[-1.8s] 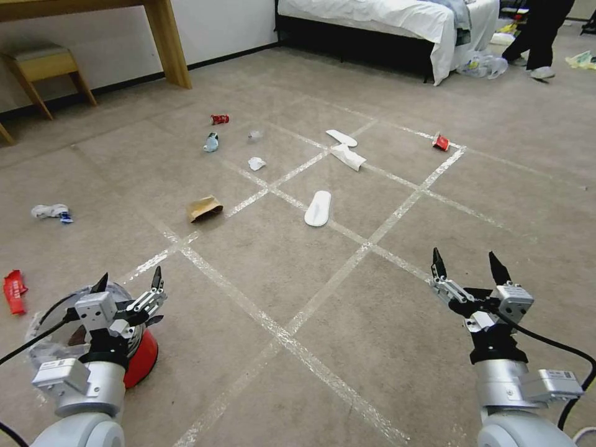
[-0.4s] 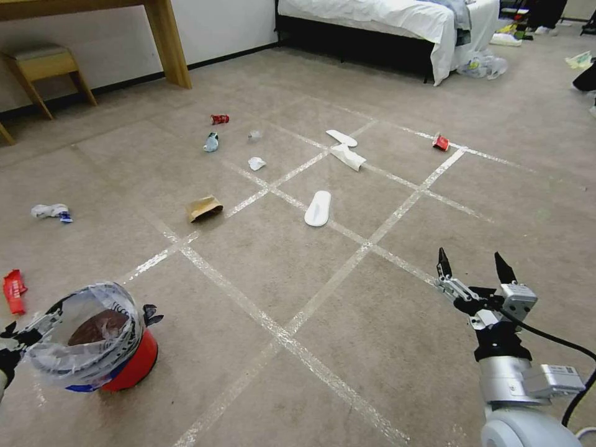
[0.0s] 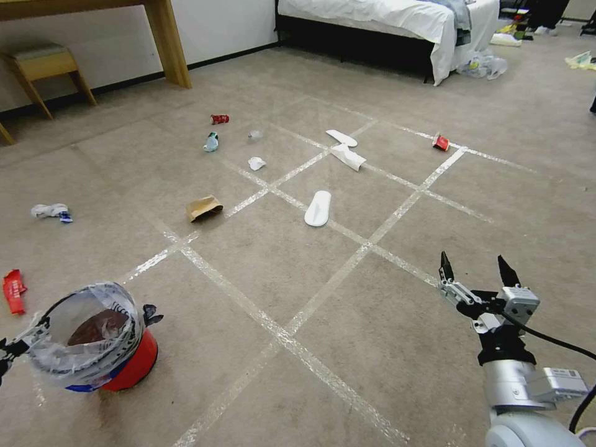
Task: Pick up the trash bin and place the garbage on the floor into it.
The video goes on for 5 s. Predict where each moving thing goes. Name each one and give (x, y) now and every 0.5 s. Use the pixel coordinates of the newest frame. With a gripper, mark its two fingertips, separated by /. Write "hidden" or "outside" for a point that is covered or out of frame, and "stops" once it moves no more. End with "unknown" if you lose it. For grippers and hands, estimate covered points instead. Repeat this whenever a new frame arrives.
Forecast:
red trash bin with plastic liner: (94, 339) (94, 339) (94, 339) (94, 339) (94, 340) (94, 340) (104, 336) (116, 333) (134, 336) (152, 333) (152, 341)
robot's left gripper: (5, 340)/(50, 318) (12, 347)/(54, 324) (14, 346)/(57, 327) (21, 351)/(63, 334) (33, 348)/(66, 335) (47, 344)/(56, 341) (54, 343)/(55, 343) (76, 325)/(76, 325) (85, 331)/(85, 330) (112, 323)/(113, 323) (113, 332)/(114, 332)
robot's right gripper: (502, 259)/(445, 254) (512, 263)/(452, 258) (514, 263)/(454, 257) (513, 261)/(454, 254) (512, 259)/(455, 251) (511, 256)/(454, 249) (513, 253)/(457, 245) (511, 244)/(456, 236) (511, 231)/(456, 227) (500, 232)/(446, 230) (503, 229)/(449, 226)

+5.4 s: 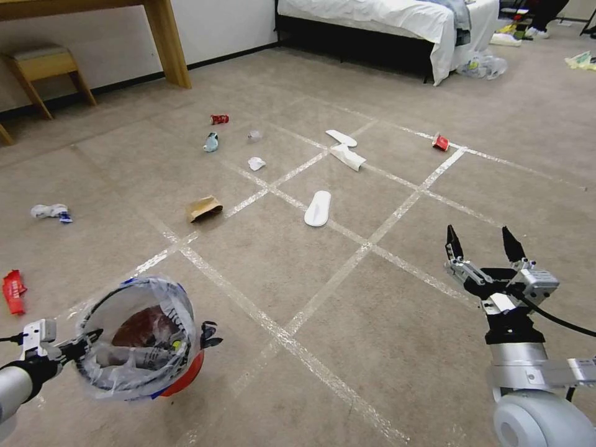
red trash bin with plastic liner: (141, 339) (138, 340) (135, 341) (133, 342) (131, 342) (130, 341) (129, 340) (130, 340) (130, 341) (130, 343) (128, 347)
white slipper: (319, 209) (320, 221) (321, 233) (323, 252) (325, 275) (327, 299) (329, 328) (331, 347) stops
robot's left gripper: (98, 331)/(99, 331) (94, 335)/(94, 335) (93, 335)/(93, 335) (90, 335)/(91, 335) (89, 336)/(89, 336) (87, 336)/(88, 336) (87, 335)/(87, 335) (87, 335)/(88, 335) (88, 336)/(89, 336) (91, 331)/(92, 331) (87, 343)/(88, 343)
robot's right gripper: (508, 231)/(453, 228) (510, 232)/(455, 229) (509, 231)/(453, 229) (505, 231)/(451, 228) (502, 230)/(448, 228) (501, 230)/(448, 227) (500, 230)/(446, 227) (498, 231)/(445, 228) (485, 230)/(434, 228) (409, 318)/(372, 310) (376, 361)/(341, 356)

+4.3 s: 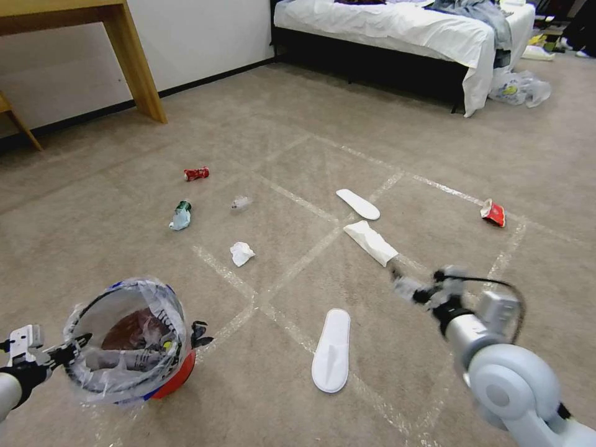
red trash bin with plastic liner: (130, 342) (128, 345) (126, 349) (125, 351) (125, 347) (126, 347) (128, 349) (129, 348) (138, 335) (145, 328) (149, 326)
white slipper: (332, 351) (332, 351) (332, 351) (331, 351) (330, 351) (329, 350) (335, 345) (351, 316) (337, 236) (289, 161) (219, 183)
robot's left gripper: (88, 336)/(89, 336) (88, 337)/(89, 337) (83, 348)/(84, 348) (80, 350)/(81, 350) (82, 345)/(82, 345) (83, 346)/(83, 346) (83, 348)/(84, 347) (85, 345)/(86, 344) (96, 331)/(97, 331) (104, 323)/(104, 323) (110, 319)/(111, 319)
robot's right gripper: (440, 267)/(399, 260) (389, 350)/(353, 343) (360, 364)/(326, 361) (343, 359)/(312, 357) (335, 357)/(319, 356) (331, 357)/(325, 357) (334, 357)/(334, 357) (356, 321)/(356, 321) (347, 247)/(347, 247) (297, 165)/(297, 165) (226, 182)/(225, 182)

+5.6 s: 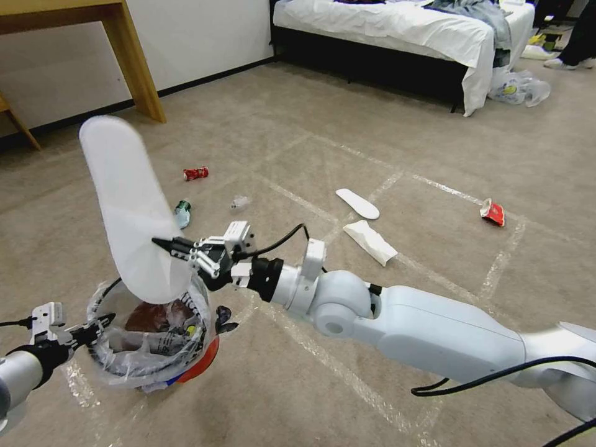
white slipper: (135, 210) (129, 244) (115, 263) (116, 272) (124, 274) (128, 279) (130, 283) (138, 297) (139, 303) (139, 305) (134, 305)
robot's right gripper: (162, 236)/(162, 236) (155, 268)/(155, 268) (137, 284)/(137, 284) (138, 291)/(138, 291) (148, 291)/(148, 291) (152, 296)/(151, 296) (152, 296)/(151, 298) (159, 281)/(145, 308) (164, 255)/(137, 301) (153, 237)/(121, 285) (204, 140)/(166, 175)

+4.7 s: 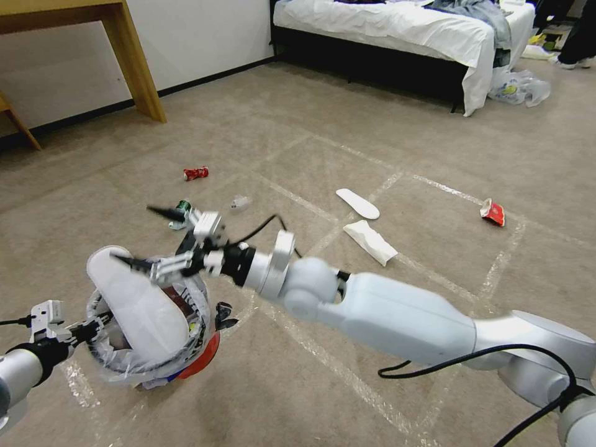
red trash bin with plastic liner: (153, 323) (146, 323) (136, 323) (131, 324) (127, 326) (126, 330) (125, 334) (124, 341) stops
white slipper: (138, 305) (131, 305) (121, 306) (116, 308) (113, 311) (111, 316) (111, 320) (109, 326) stops
robot's left gripper: (112, 313)/(113, 313) (105, 313)/(106, 313) (94, 316)/(94, 316) (89, 319)/(89, 319) (85, 323)/(86, 322) (83, 326)/(84, 326) (81, 331)/(82, 331) (79, 337)/(80, 336) stops
robot's right gripper: (152, 216)/(117, 263) (276, 102)/(239, 126) (455, 108)/(408, 120) (494, 153)/(442, 157) (494, 195)/(444, 195) (486, 197)/(437, 197) (484, 199)/(436, 199) (479, 199)/(432, 200) (483, 199)/(435, 200) stops

